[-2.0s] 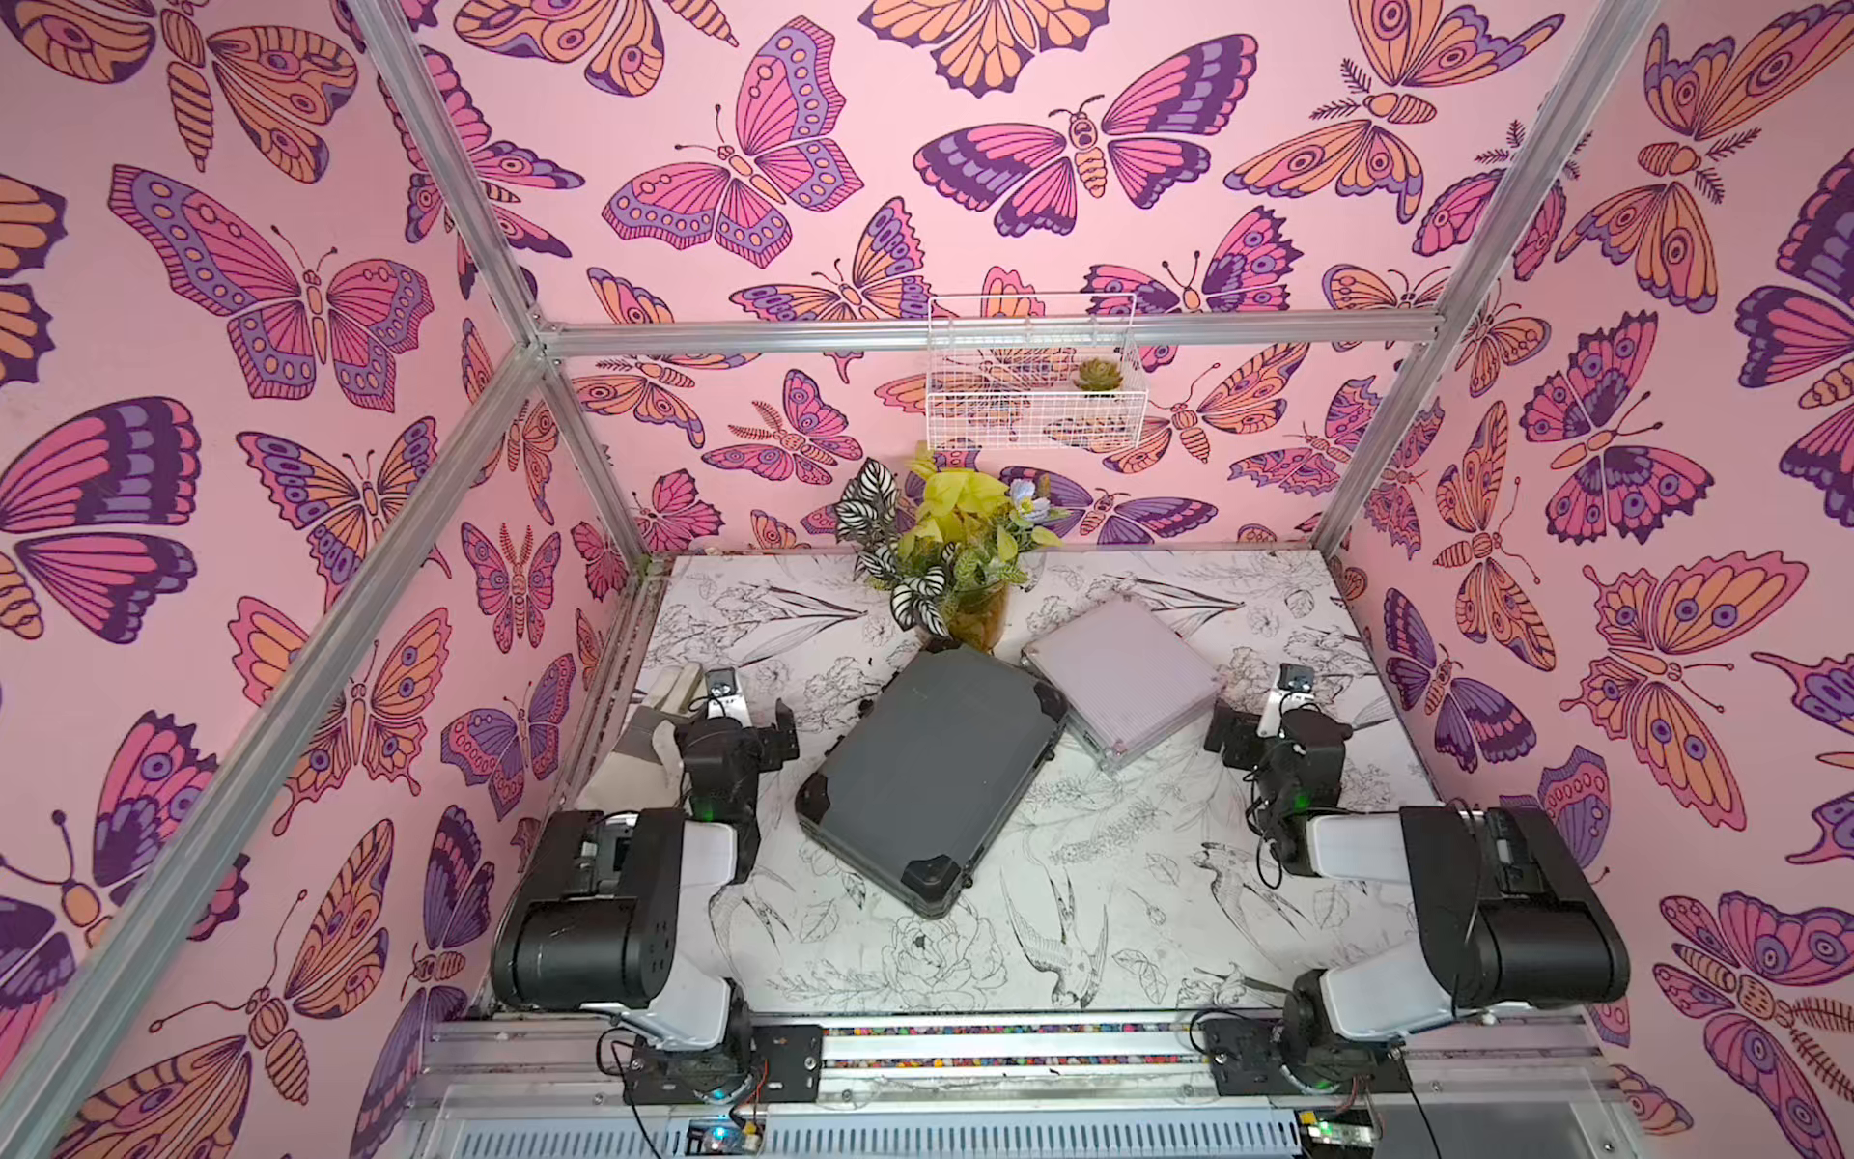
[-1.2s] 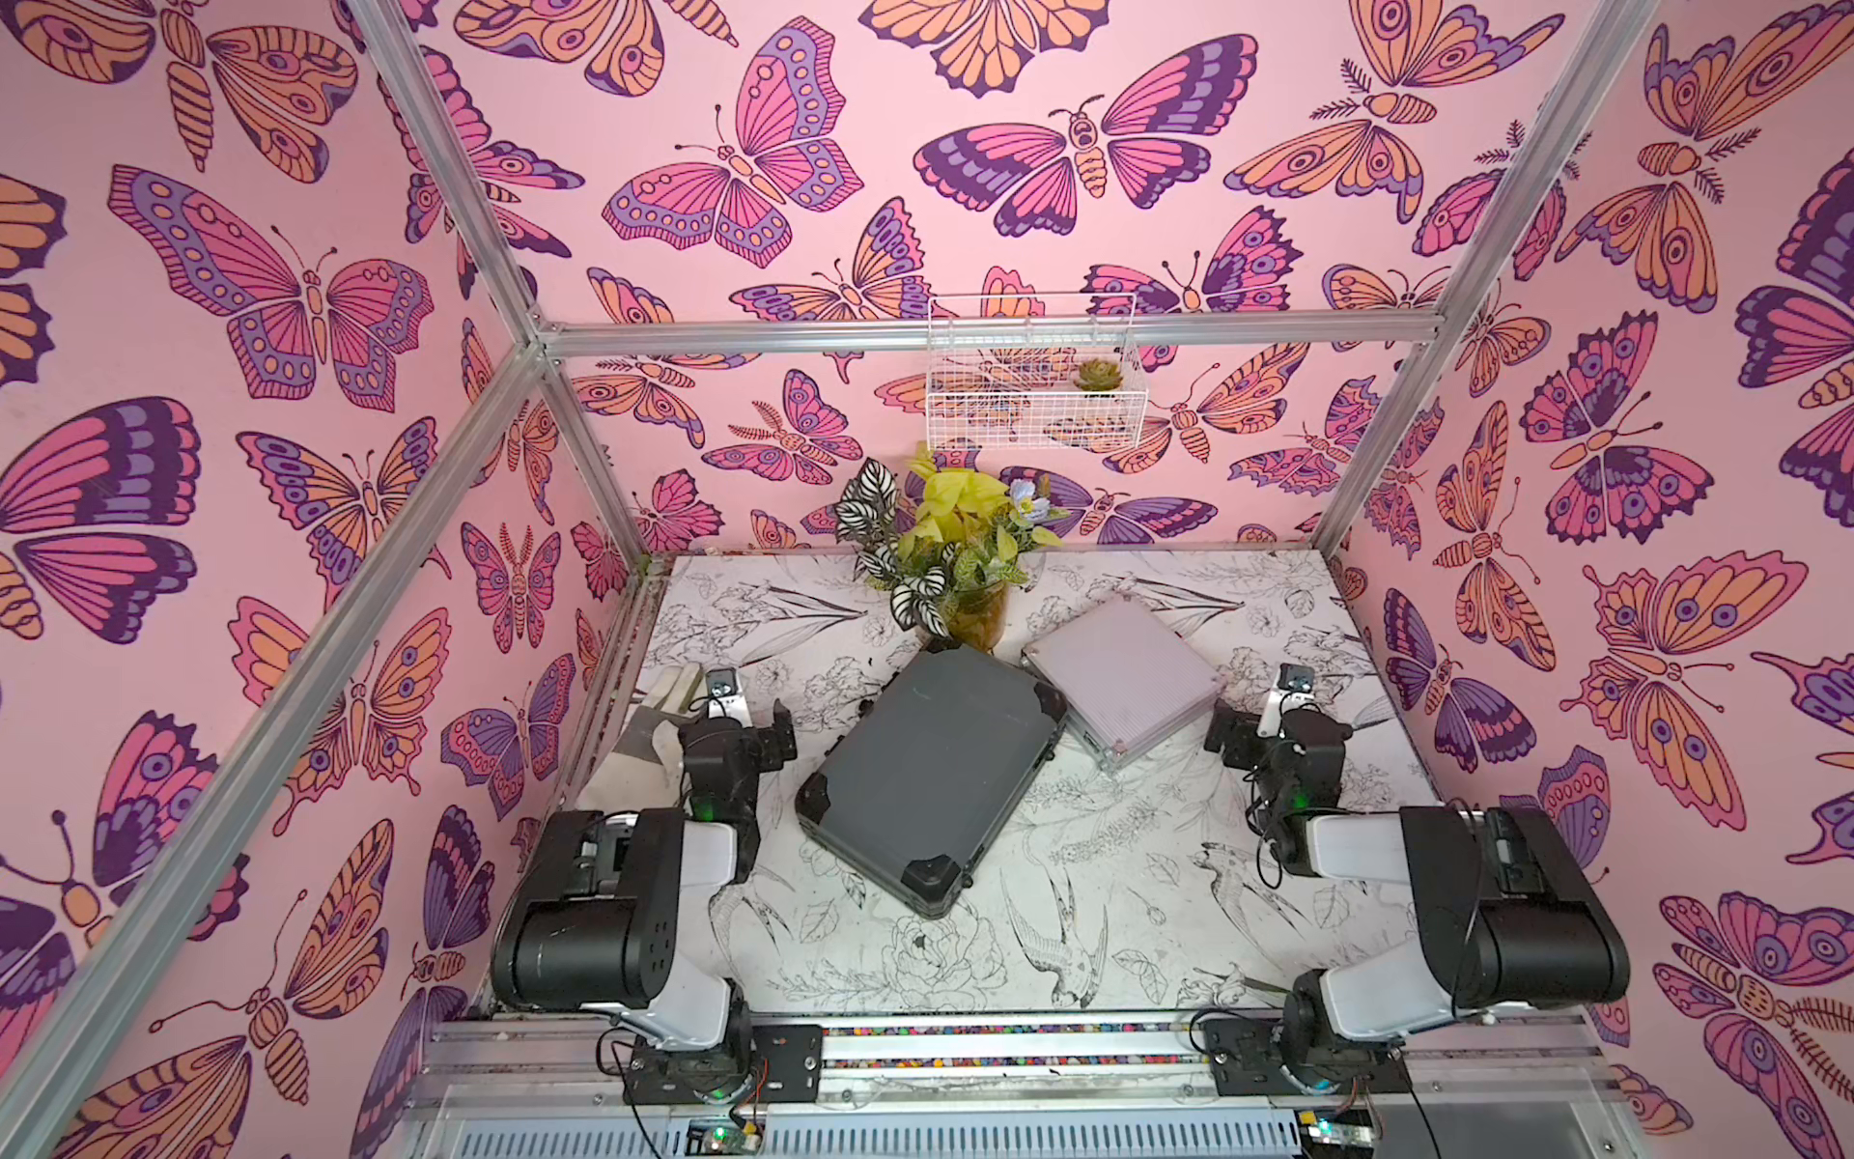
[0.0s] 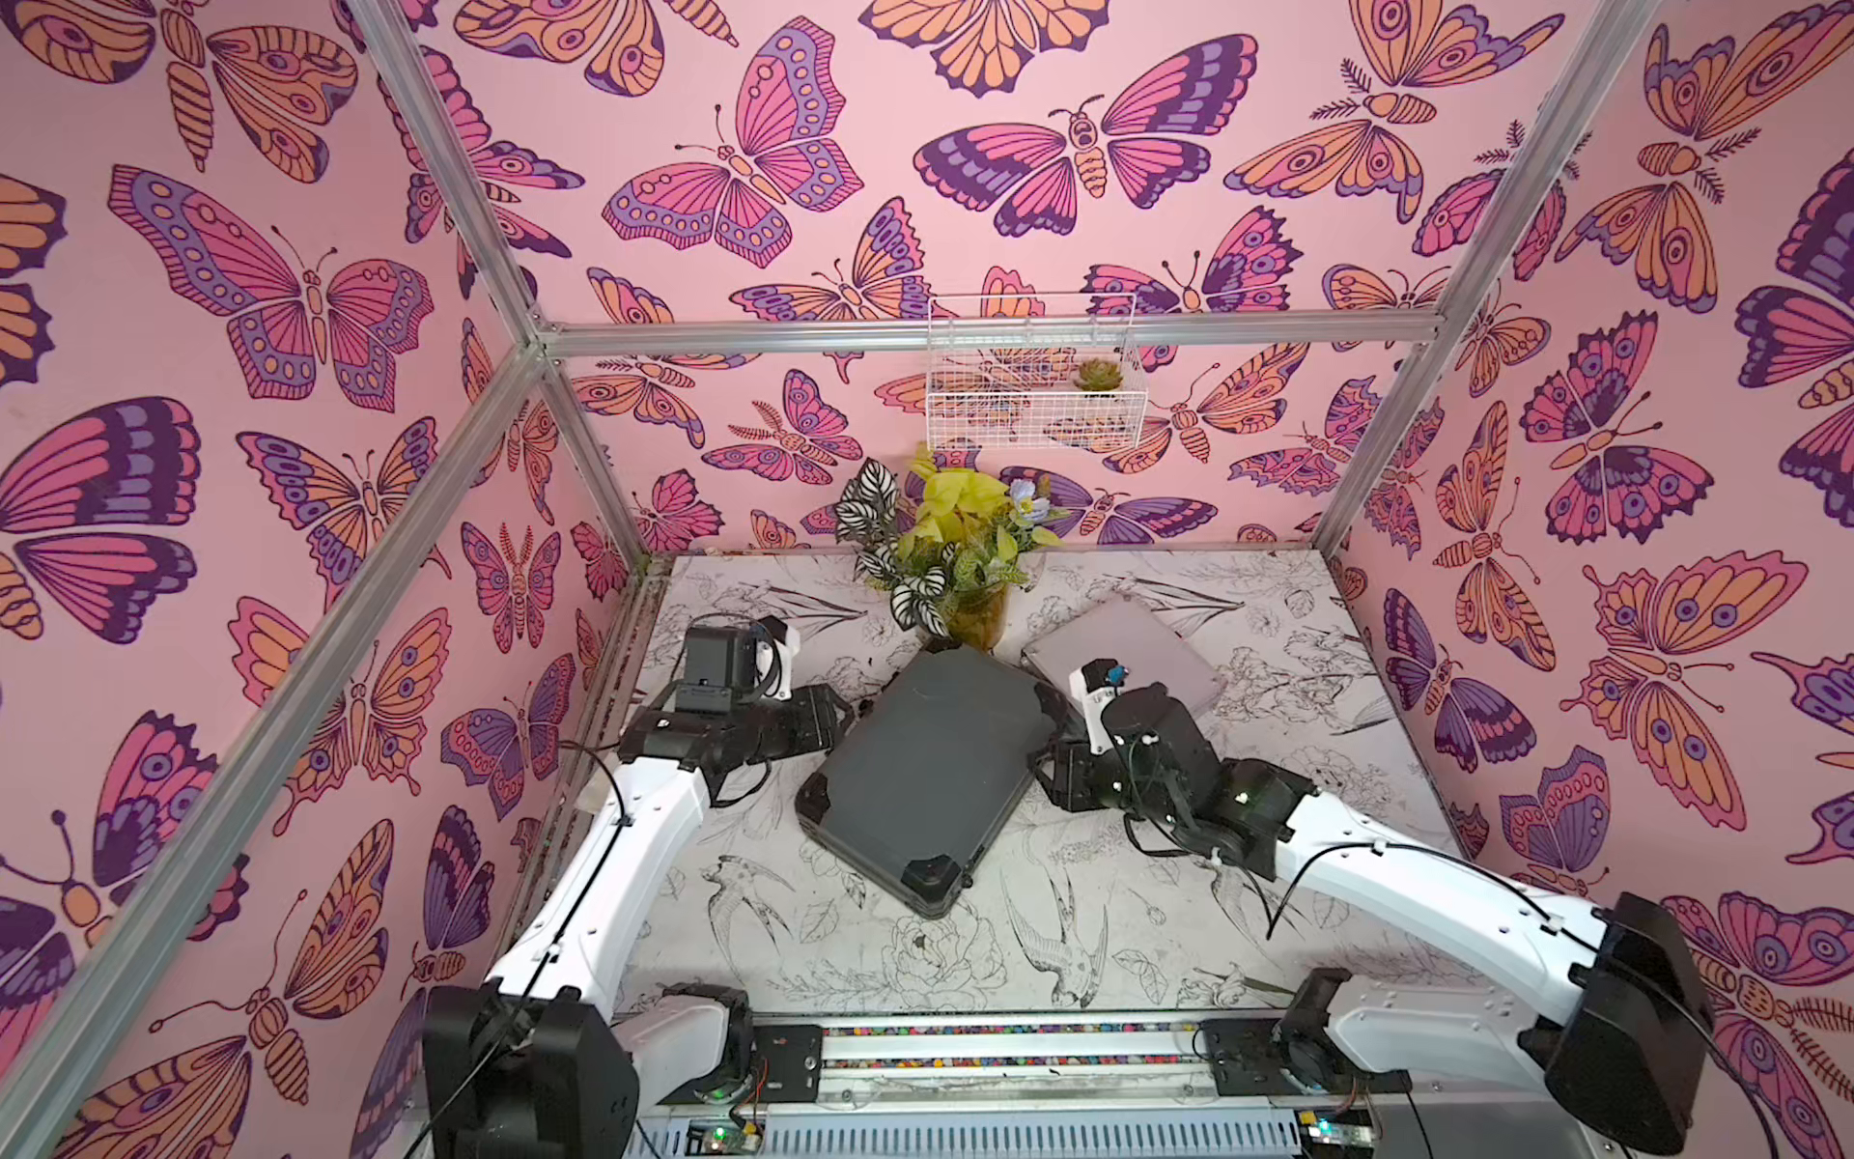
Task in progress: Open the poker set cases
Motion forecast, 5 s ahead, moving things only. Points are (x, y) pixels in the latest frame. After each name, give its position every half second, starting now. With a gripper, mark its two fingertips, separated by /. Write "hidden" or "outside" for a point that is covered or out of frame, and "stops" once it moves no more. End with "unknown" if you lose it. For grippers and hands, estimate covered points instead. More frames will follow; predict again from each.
robot's left gripper: (815, 721)/(851, 712) (824, 748)/(857, 736) (828, 763)/(861, 750) (830, 757)/(863, 745) (822, 769)/(857, 755) (825, 768)/(857, 755) (828, 767)/(859, 754) (828, 766)/(861, 753) (832, 780)/(864, 764) stops
robot's right gripper: (1027, 760)/(1056, 758) (1011, 777)/(1037, 785) (992, 782)/(1023, 796) (985, 784)/(1014, 797) (980, 785)/(1010, 800) (981, 787)/(1008, 801) (982, 787)/(1007, 801) (978, 789)/(1007, 803) (979, 783)/(1008, 797) (975, 771)/(1004, 784) (974, 751)/(1004, 767)

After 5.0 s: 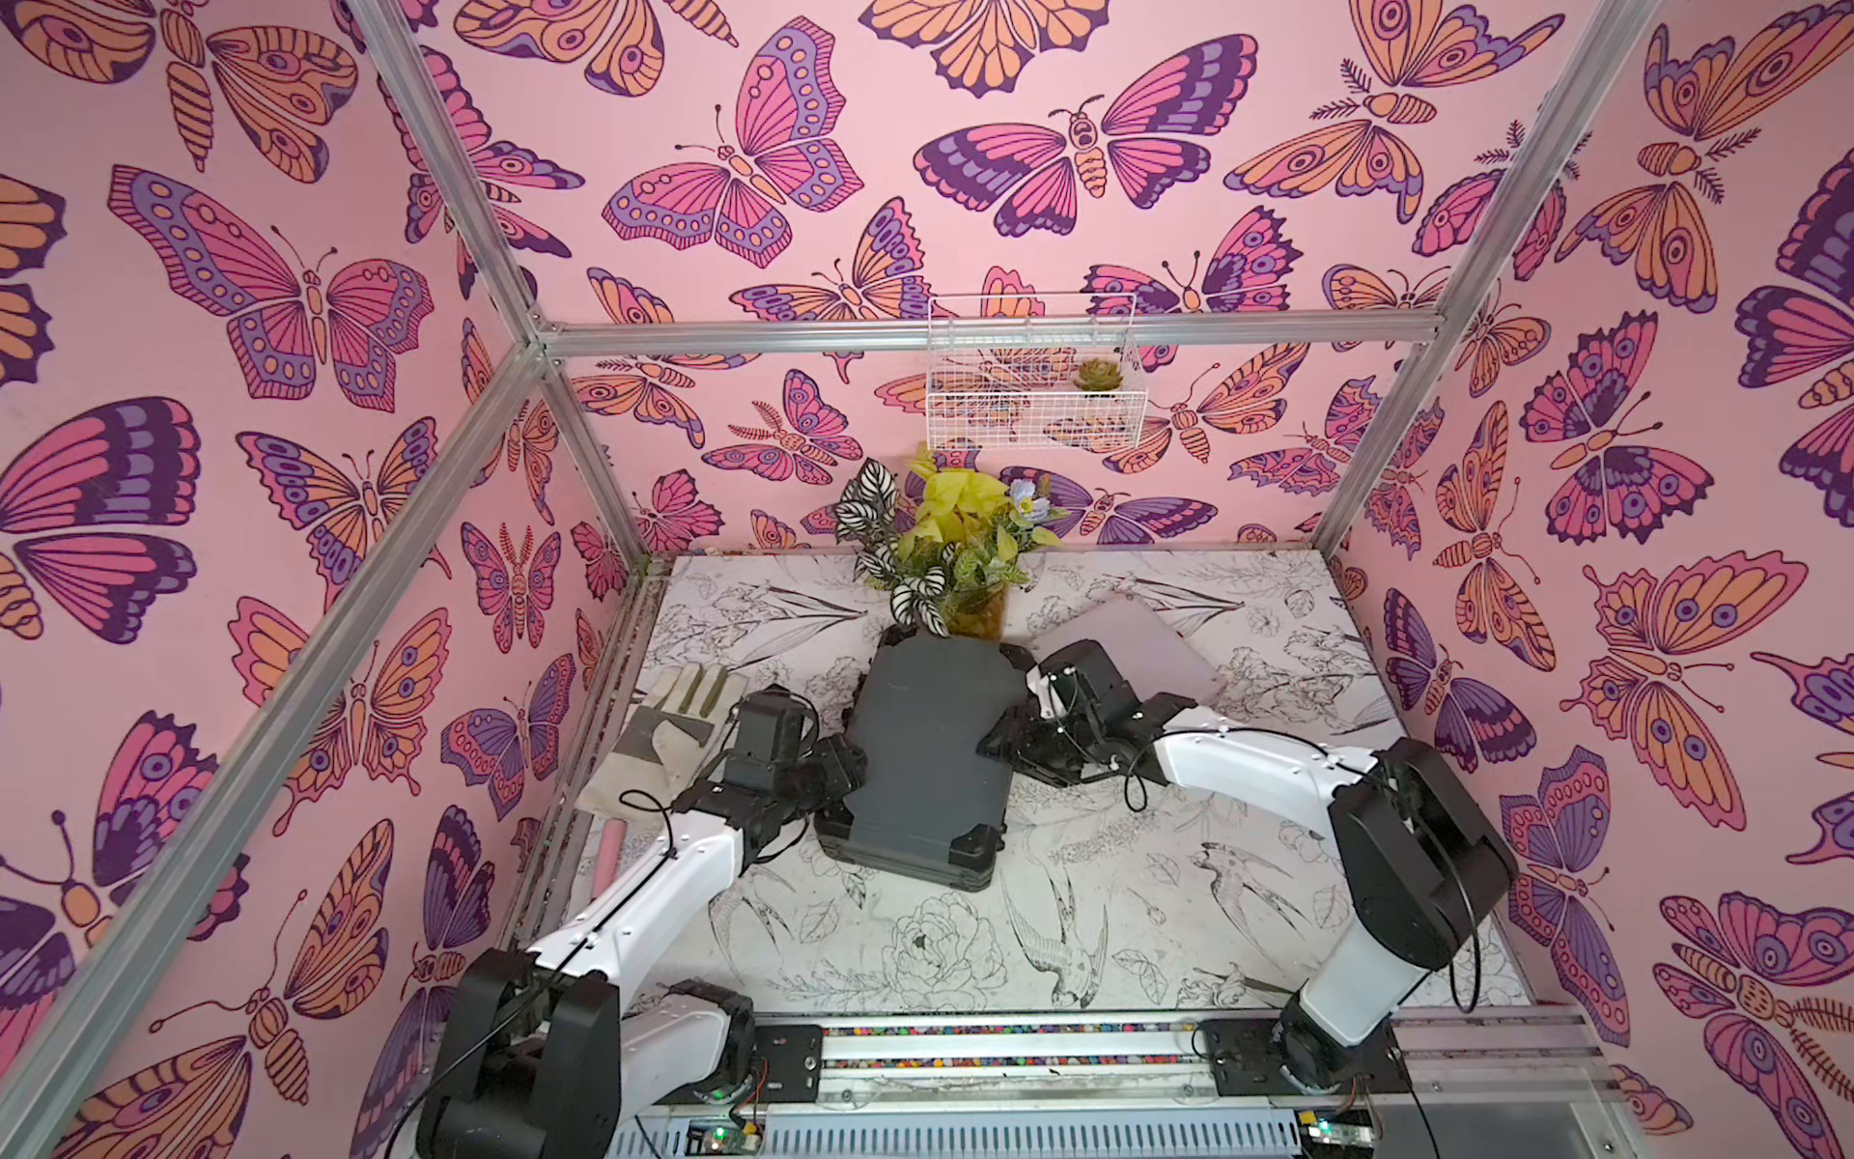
dark grey poker case: (930, 759) (934, 749) (932, 752) (913, 780) (895, 811) (895, 811) (895, 811) (895, 811) (893, 810) (887, 805) (880, 798)
robot's left gripper: (837, 786)/(870, 767) (853, 800)/(886, 781) (870, 823)/(901, 800) (897, 891)/(939, 863) (834, 864)/(891, 837) (785, 725)/(846, 706) (783, 719)/(827, 692) stops
robot's right gripper: (974, 752)/(1004, 767) (976, 732)/(1007, 746) (963, 706)/(994, 718) (941, 713)/(978, 722) (941, 748)/(988, 746) (964, 913)/(985, 880) (983, 926)/(991, 910) (1008, 878)/(1019, 867) (1014, 862)/(1028, 852) (1027, 845)/(1044, 837) (1021, 834)/(1042, 825)

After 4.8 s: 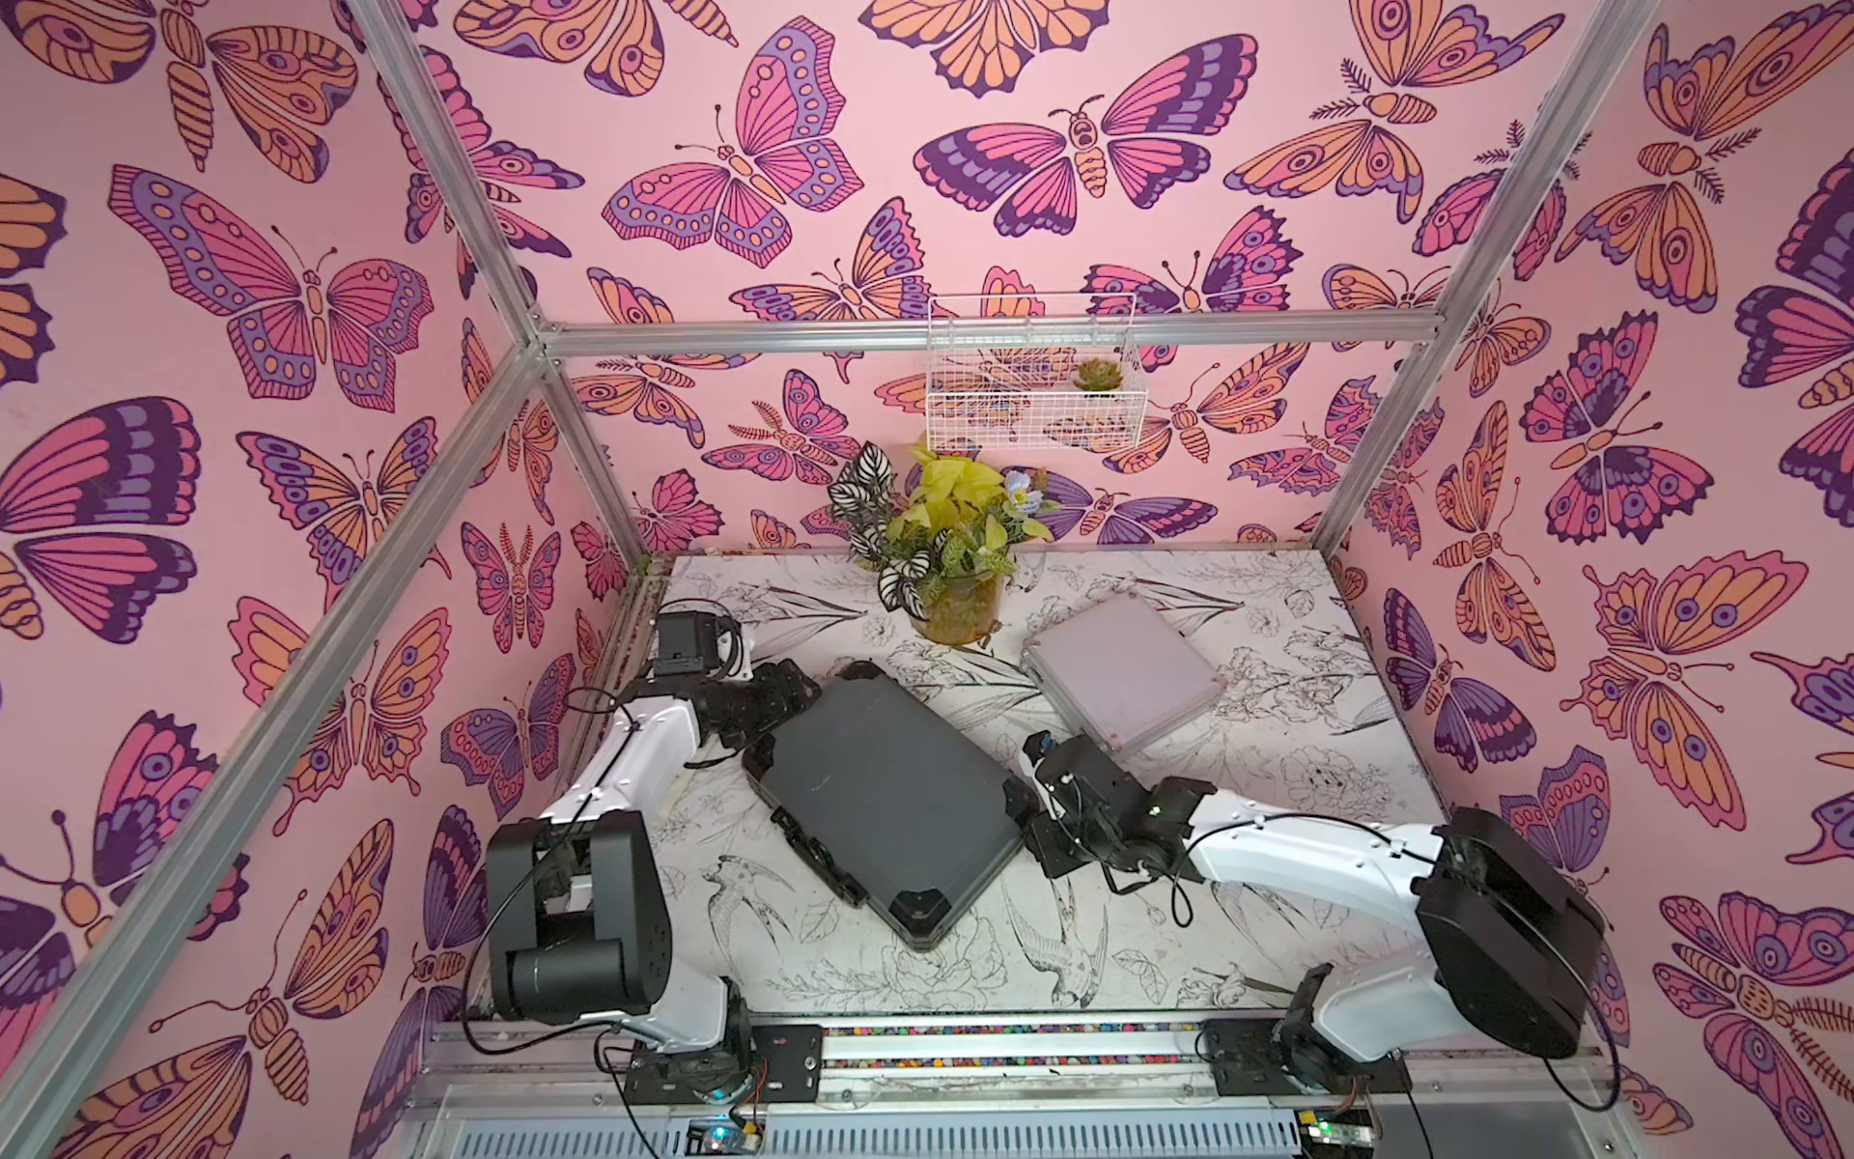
dark grey poker case: (884, 803) (875, 791) (872, 785) (870, 785) (864, 785) (853, 785) (848, 785) (846, 785) (846, 785) (842, 782) (859, 759)
robot's left gripper: (781, 719)/(822, 693) (766, 720)/(808, 693) (753, 727)/(796, 697) (754, 728)/(794, 697) (756, 726)/(794, 695) (749, 728)/(785, 697) (746, 726)/(783, 696) (746, 717)/(783, 686) (745, 721)/(783, 690) (730, 735)/(768, 704) (749, 733)/(782, 703)
robot's right gripper: (1024, 840)/(1044, 831) (1015, 810)/(1036, 804) (1017, 779)/(1039, 773) (978, 780)/(1013, 785) (969, 793)/(999, 808) (966, 780)/(987, 796) (964, 776)/(984, 789) (964, 763)/(985, 774) (959, 760)/(985, 774) (953, 754)/(978, 768) (963, 701)/(983, 713)

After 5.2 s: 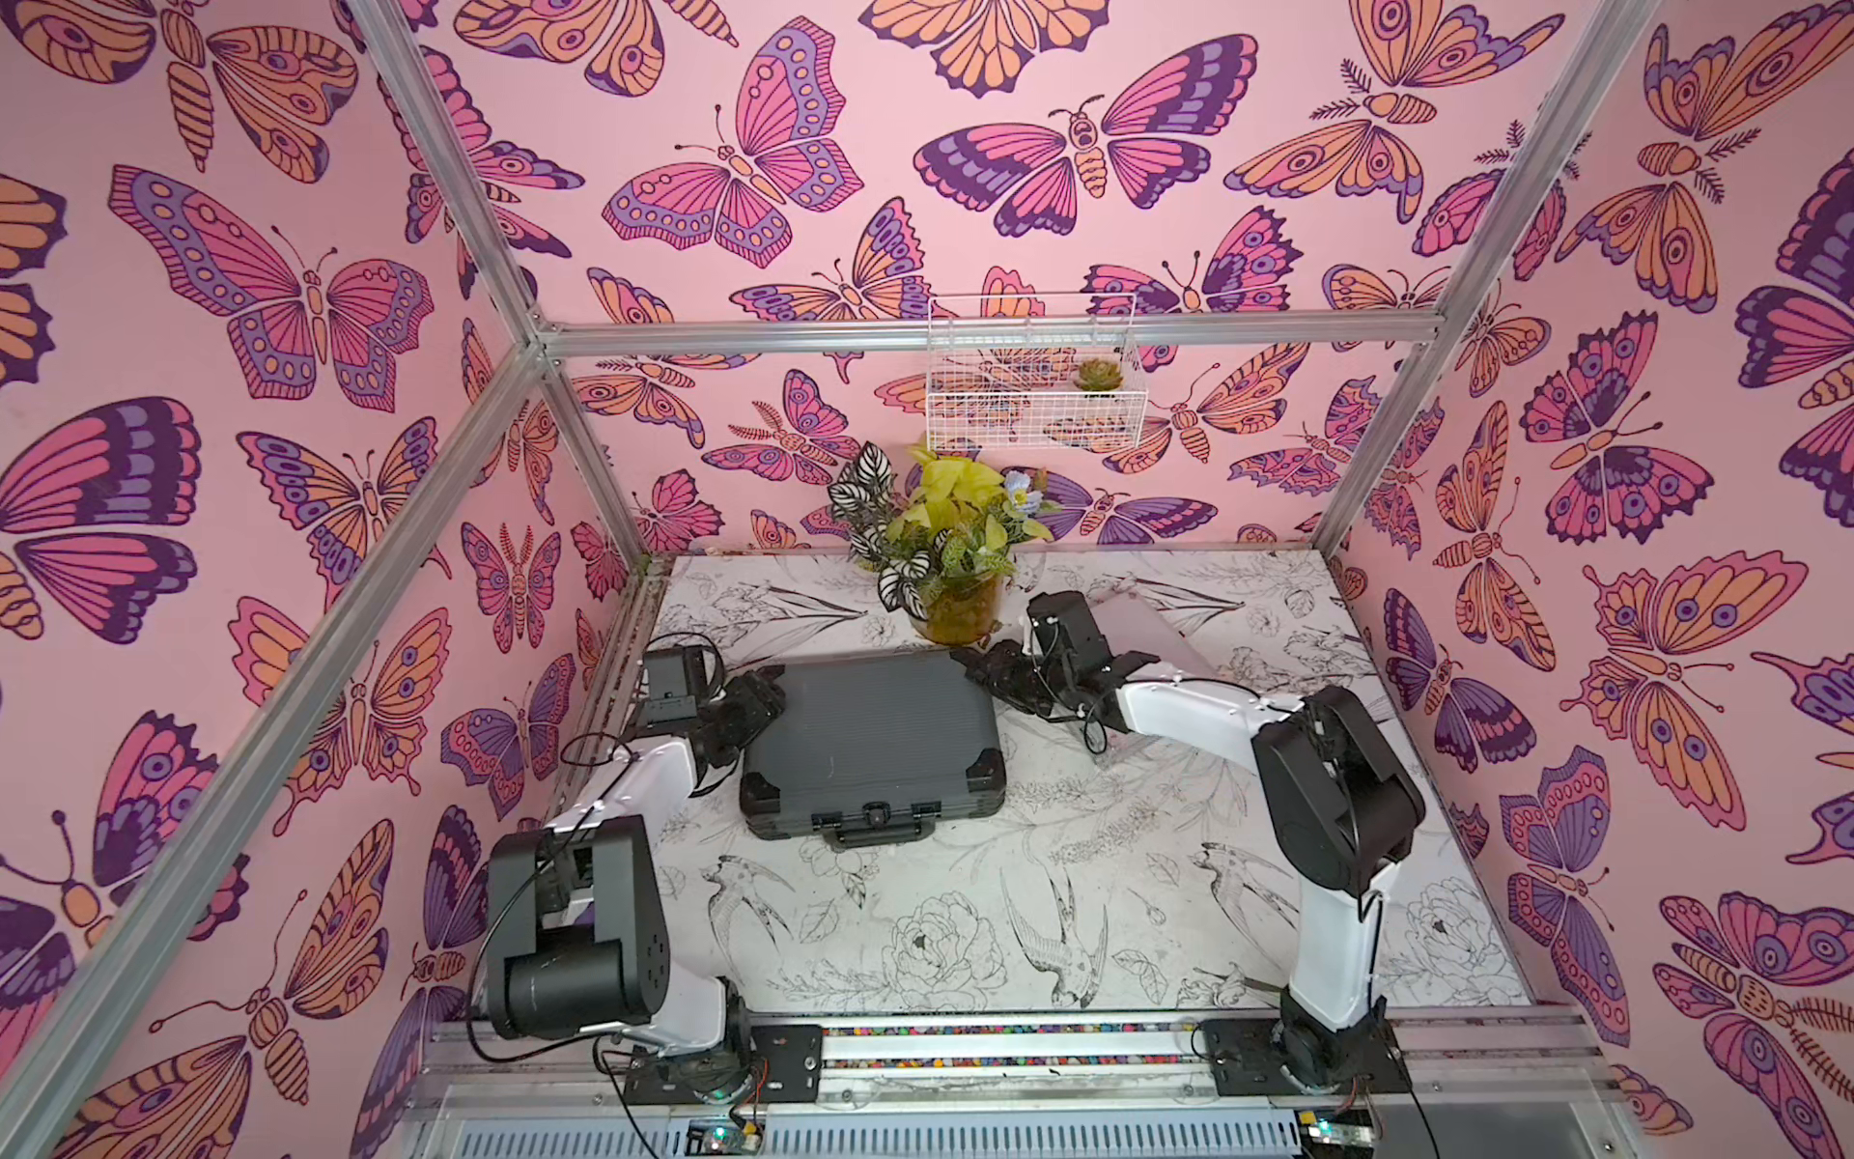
dark grey poker case: (872, 745) (878, 721) (881, 719) (881, 719) (881, 719) (881, 719) (887, 716) (898, 713) (913, 707) stops
robot's left gripper: (757, 730)/(787, 698) (762, 710)/(789, 679) (762, 713)/(792, 677) (759, 745)/(793, 705) (746, 742)/(788, 716) (756, 757)/(802, 733) (764, 761)/(804, 731) (785, 760)/(822, 728) (802, 766)/(838, 732) (787, 773)/(828, 742) (777, 775)/(821, 746)
robot's right gripper: (963, 674)/(982, 685) (959, 644)/(978, 655) (958, 639)/(979, 652) (977, 678)/(1001, 690) (931, 790)/(950, 774) (920, 814)/(943, 795) (937, 806)/(963, 793) (935, 798)/(962, 786) (935, 800)/(959, 786) (938, 806)/(958, 792) (974, 782)/(1005, 769)

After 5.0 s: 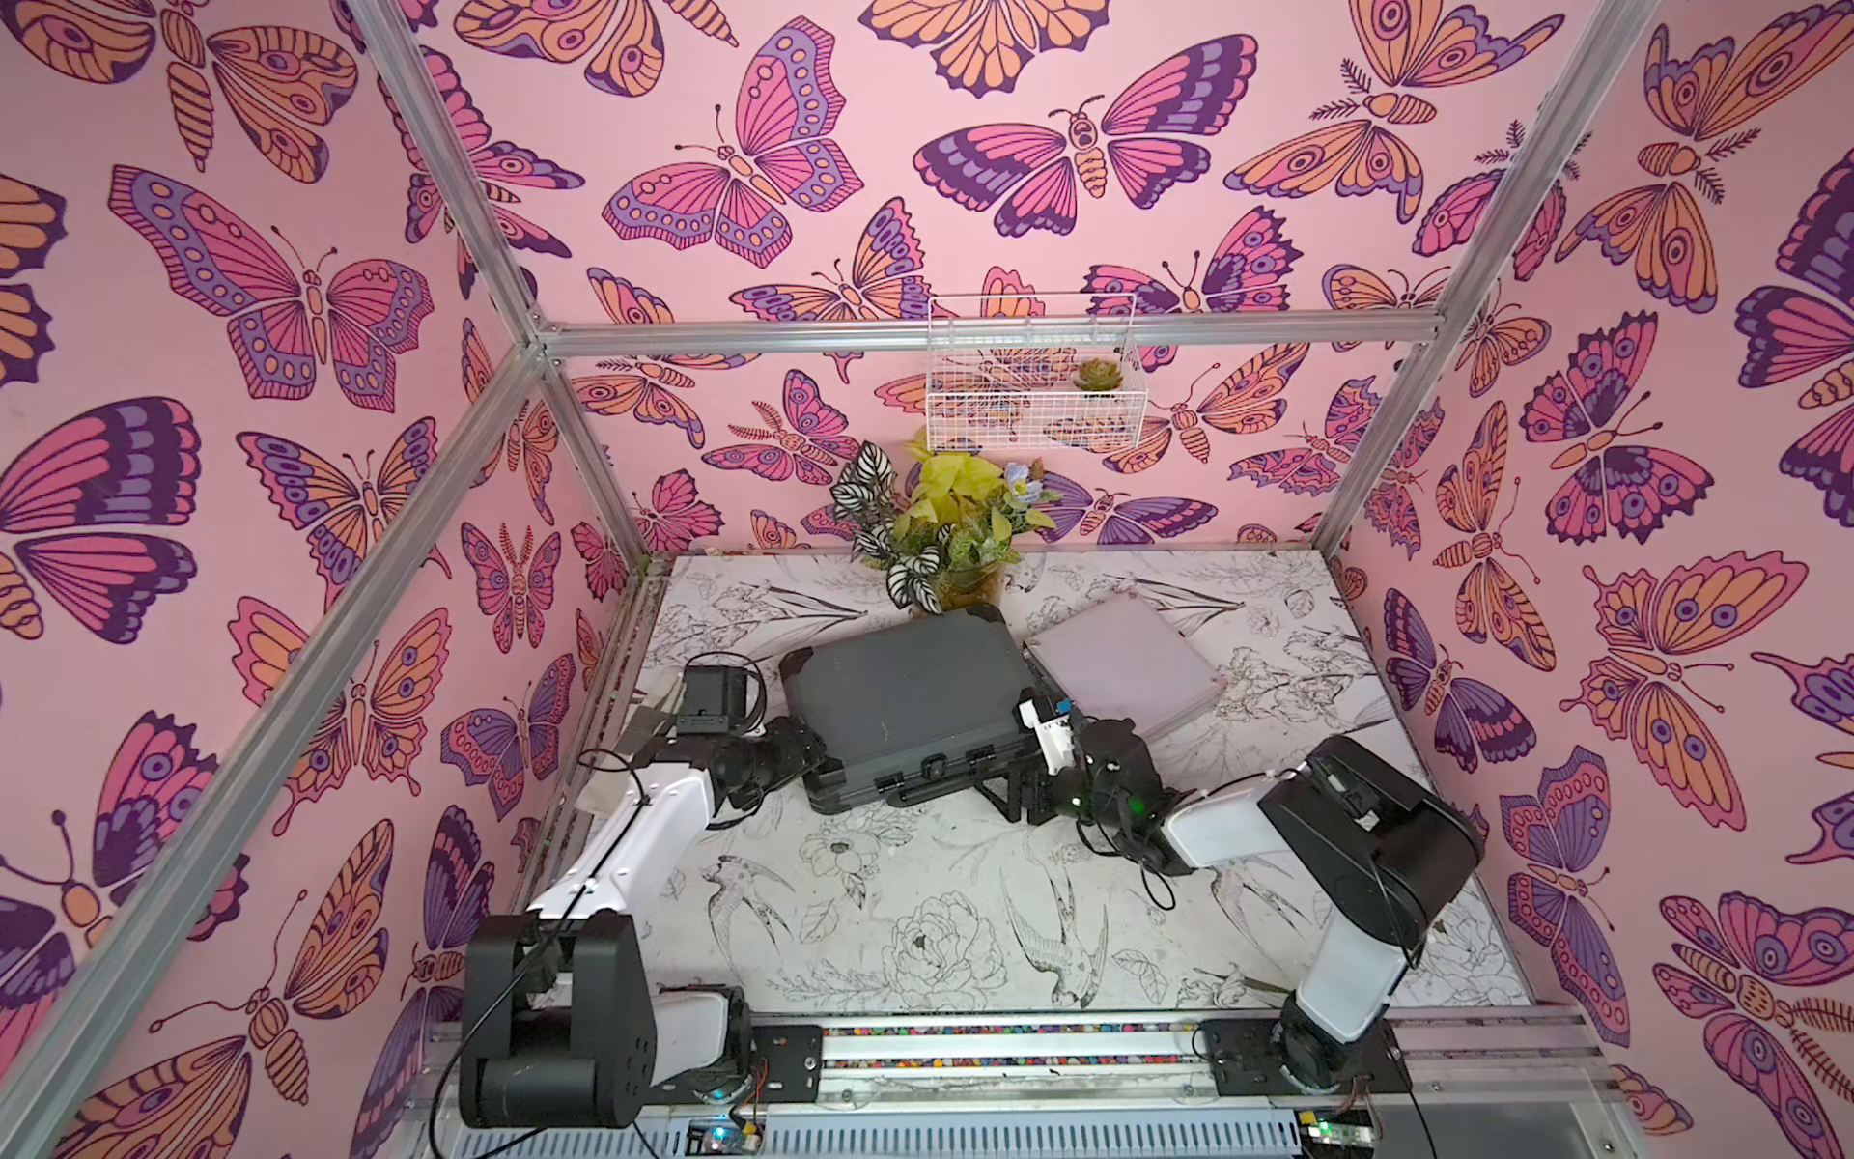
robot's left gripper: (777, 775)/(821, 746) (783, 773)/(825, 744) (787, 771)/(828, 741) (787, 770)/(829, 741) (787, 770)/(828, 740) (769, 739)/(819, 723) (856, 716)/(902, 750) (920, 780)/(938, 842) (927, 759)/(946, 823) stops
robot's right gripper: (974, 782)/(1005, 769) (960, 784)/(986, 770) (958, 787)/(980, 775) stops

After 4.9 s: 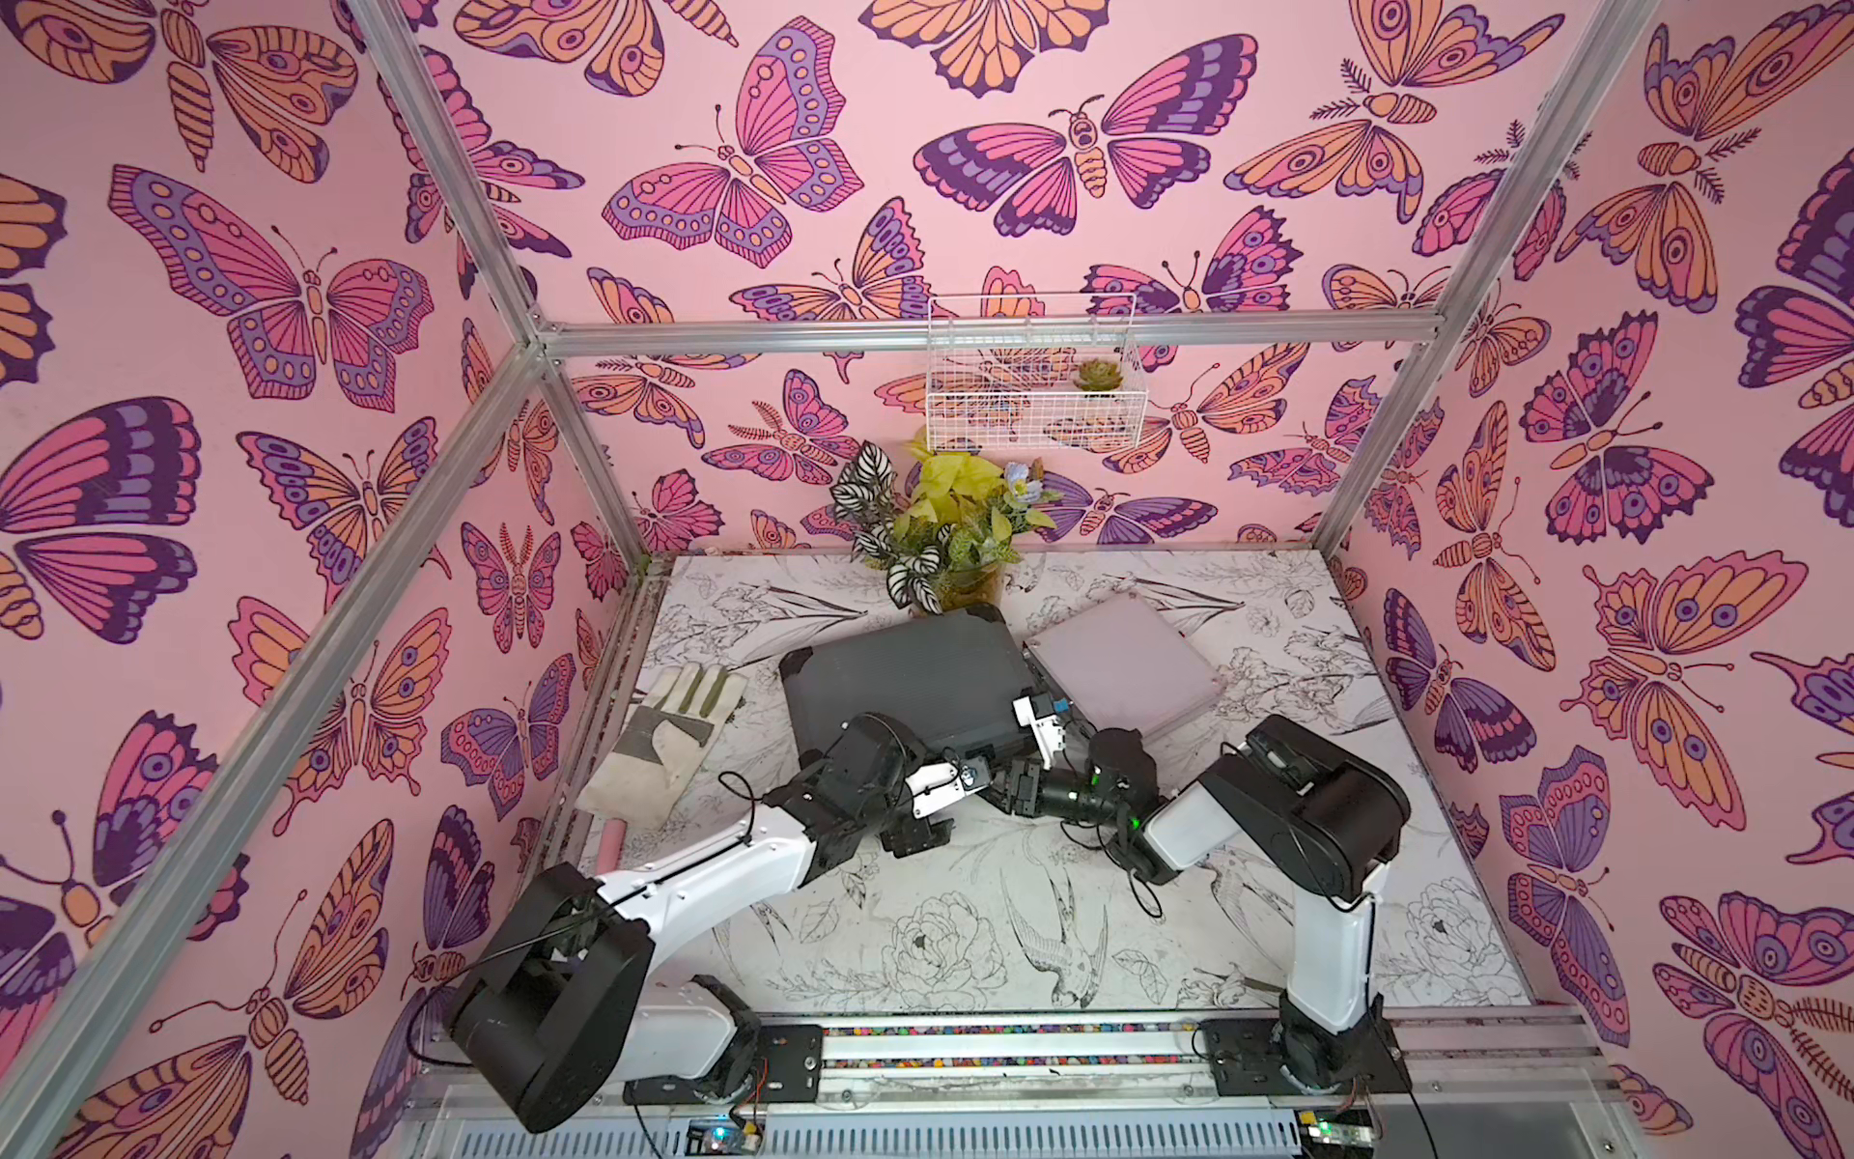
robot's left gripper: (932, 760)/(949, 819) (937, 763)/(951, 820) (938, 765)/(949, 821) (943, 805)/(948, 861) (945, 817)/(949, 879) (939, 791)/(948, 854) (937, 765)/(948, 829) (937, 755)/(946, 820) (917, 745)/(928, 810) (908, 728)/(926, 791) (889, 714)/(916, 776)

